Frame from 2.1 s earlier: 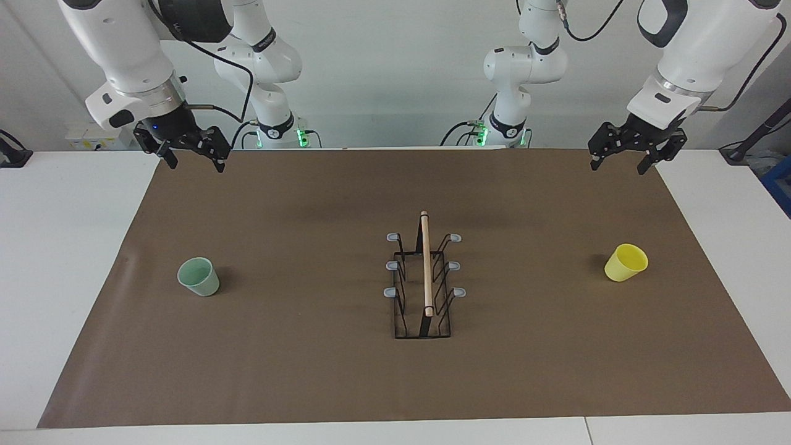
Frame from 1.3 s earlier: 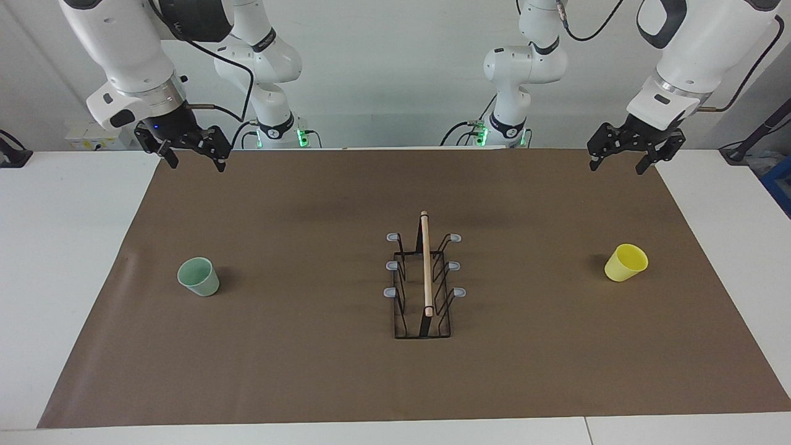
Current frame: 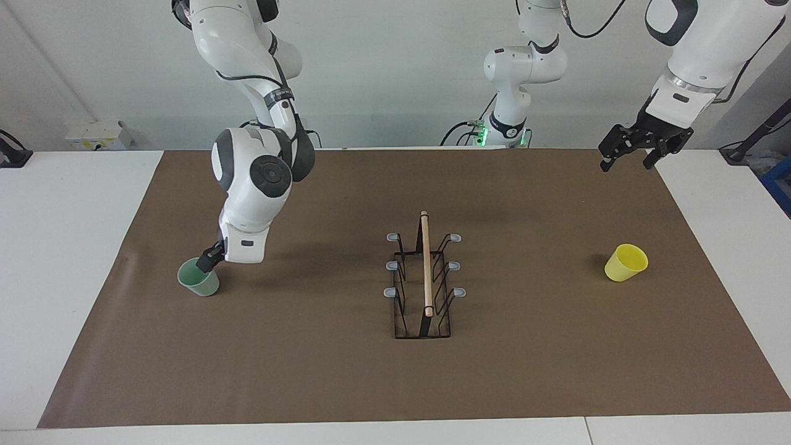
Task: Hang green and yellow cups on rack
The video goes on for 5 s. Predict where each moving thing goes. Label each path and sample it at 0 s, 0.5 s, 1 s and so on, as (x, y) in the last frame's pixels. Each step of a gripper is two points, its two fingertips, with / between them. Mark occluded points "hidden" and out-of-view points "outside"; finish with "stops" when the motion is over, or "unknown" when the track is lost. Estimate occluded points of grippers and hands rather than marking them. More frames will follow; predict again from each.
green cup: (198, 276) (198, 276) (198, 276) (198, 276) (197, 274) (197, 269) (199, 263) (227, 247) (268, 248) (292, 251) (308, 248)
robot's left gripper: (607, 168)/(647, 165) (613, 165)/(649, 162) (646, 189)/(675, 183) (681, 223)/(697, 207) (708, 249)/(701, 225) (711, 261)/(690, 236) (696, 271)/(673, 243) (665, 273)/(641, 247) (646, 271)/(619, 246) (638, 276)/(610, 252) (633, 283)/(604, 260)
robot's right gripper: (207, 267)/(237, 245) (222, 281)/(228, 251) (222, 290)/(219, 259) (203, 291)/(203, 261) (198, 293)/(198, 265) (195, 291)/(196, 270) (194, 278)/(203, 258) (222, 256)/(240, 236) (255, 261)/(279, 241) (314, 263)/(338, 242) (317, 262)/(341, 241)

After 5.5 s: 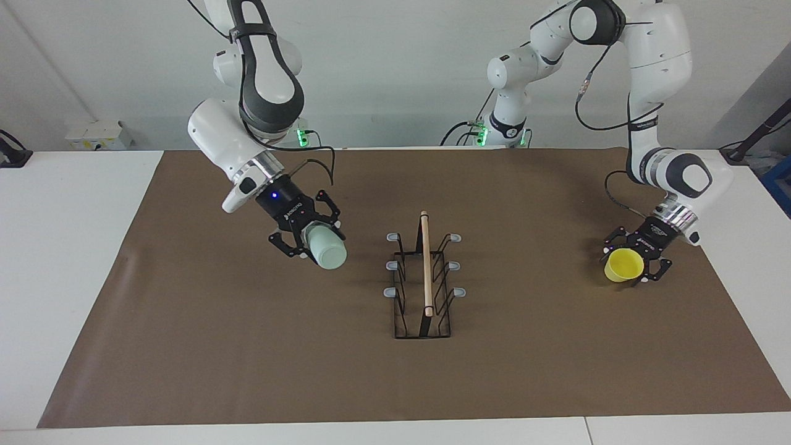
green cup: (324, 246) (323, 246) (323, 246) (317, 248) (296, 257) (315, 251) (367, 232) (381, 226) (389, 223) (392, 224) (396, 224)
yellow cup: (624, 265) (636, 259) (647, 254) (655, 246) (656, 235) (645, 227) (610, 216) (576, 218) (554, 216) (535, 215) (515, 218)
robot's left gripper: (634, 286)/(604, 264) (630, 285)/(608, 269) (648, 277)/(624, 261) (668, 267)/(644, 252) (668, 258)/(648, 242) (654, 248)/(639, 234) (611, 237)/(607, 223) (574, 237)/(580, 223) (549, 235)/(563, 222) (527, 230)/(547, 219) (504, 235)/(528, 228)
robot's right gripper: (317, 262)/(341, 241) (320, 262)/(343, 241) (320, 262)/(343, 241) (319, 263)/(342, 242) (291, 275)/(314, 254) (312, 269)/(335, 248) (366, 250)/(387, 228) (380, 243)/(401, 222) (386, 240)/(406, 220) (390, 239)/(410, 219) (394, 238)/(412, 219)

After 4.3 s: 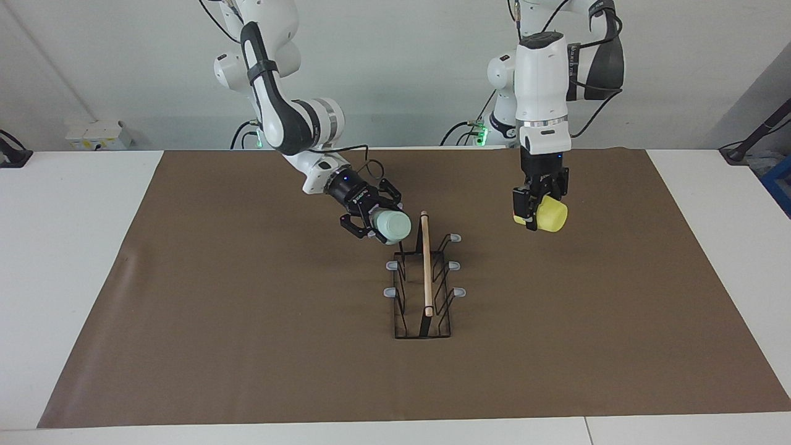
green cup: (391, 224) (395, 224) (397, 225) (399, 231) (395, 239) (394, 247) stops
yellow cup: (541, 214) (522, 217) (502, 220) (483, 224) (471, 228) (464, 232) (457, 231) (453, 232) (448, 245) stops
robot's left gripper: (534, 231)/(552, 219) (511, 234)/(534, 227) (497, 236)/(522, 229) (472, 241)/(496, 234) (463, 246)/(487, 240) (455, 249)/(477, 243) (449, 247)/(470, 242) (446, 246)/(467, 241) (440, 243)/(469, 236) (436, 243)/(467, 235) (455, 251)/(487, 242)
robot's right gripper: (387, 240)/(407, 221) (396, 236)/(415, 216) (394, 240)/(412, 221) (399, 247)/(416, 228) (391, 252)/(413, 230) (375, 256)/(402, 231) (338, 252)/(370, 231) (280, 259)/(316, 243) (229, 271)/(263, 251) (206, 274)/(240, 250) (185, 264)/(222, 242)

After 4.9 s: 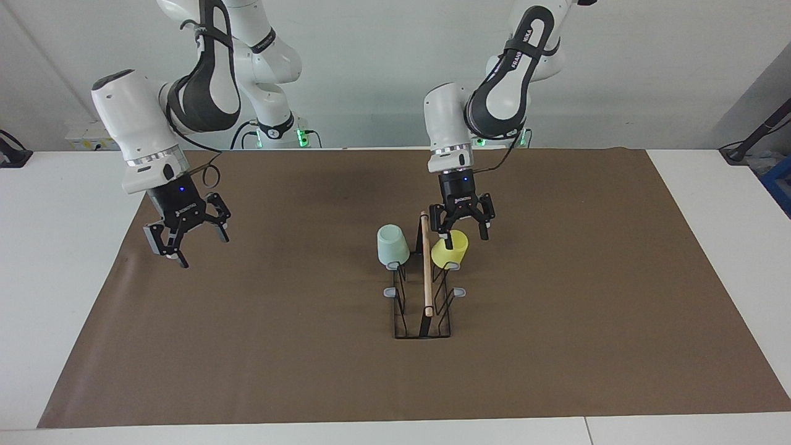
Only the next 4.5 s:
robot's left gripper: (453, 250)/(485, 241) (475, 258)/(508, 248) (509, 268)/(544, 256) (545, 274)/(583, 262) (572, 267)/(613, 258) (611, 224)/(657, 220) (611, 176)/(655, 174) (605, 160)/(648, 161) (603, 150)/(646, 151) (597, 148)/(640, 150)
robot's right gripper: (187, 266)/(224, 243) (176, 244)/(219, 227) (178, 204)/(225, 200) (177, 163)/(223, 164) (177, 158)/(222, 159) stops

